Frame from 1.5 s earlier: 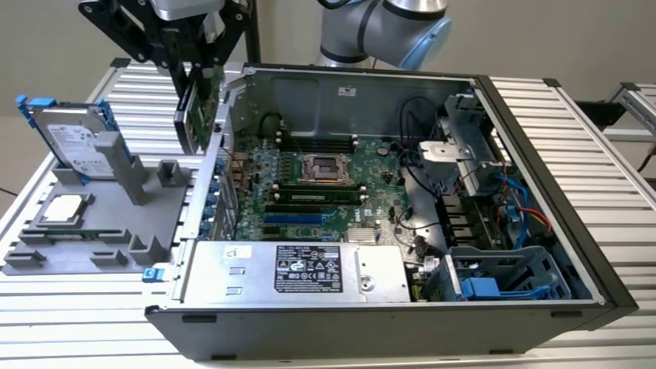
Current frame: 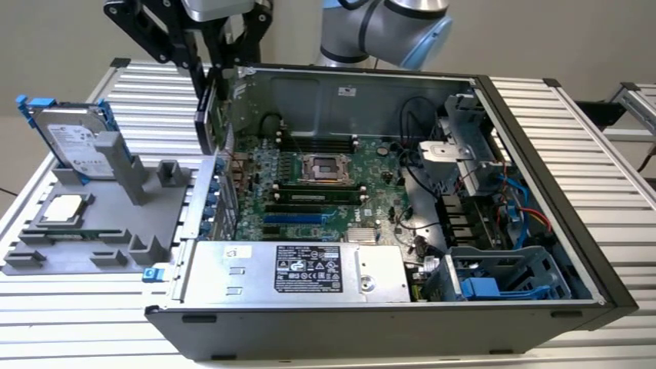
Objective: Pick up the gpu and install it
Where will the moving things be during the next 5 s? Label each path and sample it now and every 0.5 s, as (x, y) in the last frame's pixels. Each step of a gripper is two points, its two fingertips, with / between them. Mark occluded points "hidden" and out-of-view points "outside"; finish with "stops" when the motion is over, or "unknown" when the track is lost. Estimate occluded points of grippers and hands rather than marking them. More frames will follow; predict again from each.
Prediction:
graphics card: (214, 107) (219, 107) (224, 107) (229, 107) (234, 108) (238, 108) (243, 108) (248, 108) (253, 108) (258, 108) (263, 108)
gripper: (215, 96)/(215, 96) (221, 96)/(221, 96) (227, 96)/(227, 96) (232, 96)/(232, 96) (237, 96)/(237, 96) (242, 96)/(242, 96) (247, 96)/(247, 96) (252, 97)/(252, 97) (257, 97)/(257, 97) (261, 97)/(261, 97) (266, 97)/(266, 97)

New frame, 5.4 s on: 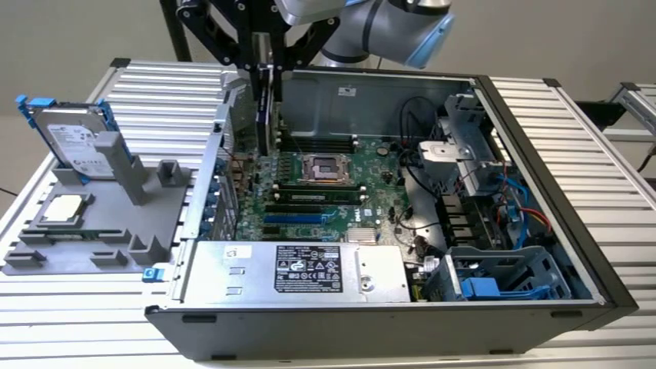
graphics card: (266, 108) (270, 108) (274, 108) (278, 108) (282, 108) (286, 108) (289, 108) (293, 109) (296, 109) (300, 109) (303, 109)
gripper: (270, 97)/(270, 97) (273, 97)/(273, 97) (277, 97)/(277, 97) (280, 98)/(280, 98) (284, 98)/(284, 98) (288, 98)/(288, 98) (291, 98)/(291, 98) (295, 98)/(295, 98) (298, 98)/(298, 98) (302, 98)/(302, 98) (305, 98)/(305, 98)

